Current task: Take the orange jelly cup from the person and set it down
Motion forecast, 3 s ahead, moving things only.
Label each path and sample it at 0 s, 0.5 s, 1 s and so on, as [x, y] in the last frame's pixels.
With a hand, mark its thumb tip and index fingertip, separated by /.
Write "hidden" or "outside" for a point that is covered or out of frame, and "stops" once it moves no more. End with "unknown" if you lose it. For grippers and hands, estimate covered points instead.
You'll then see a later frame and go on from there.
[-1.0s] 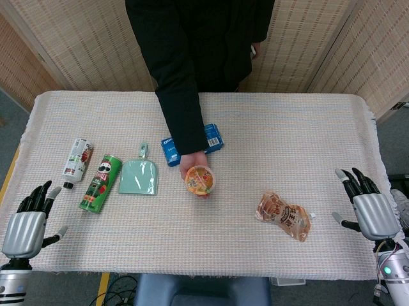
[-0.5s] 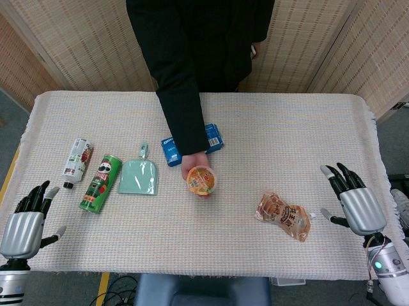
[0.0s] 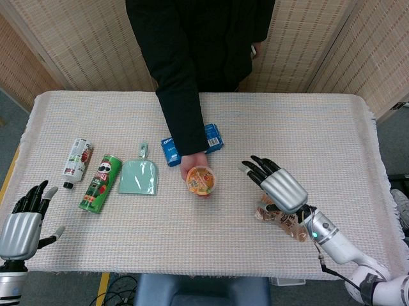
orange jelly cup: [201, 180] [201, 181] [199, 179] [217, 177] [259, 164] [252, 167] [250, 166]
left robot hand: [64, 227]/[57, 187] [52, 230]/[43, 190] [49, 231]/[38, 191] [52, 229]/[42, 189] [61, 228]/[53, 189] [60, 229]/[52, 190] [64, 226]/[57, 187]
right robot hand: [257, 203]/[238, 164] [218, 202]/[192, 169] [199, 195]/[181, 172] [215, 190]/[200, 167] [255, 178]/[245, 155] [250, 180]/[241, 157] [263, 173]/[251, 141]

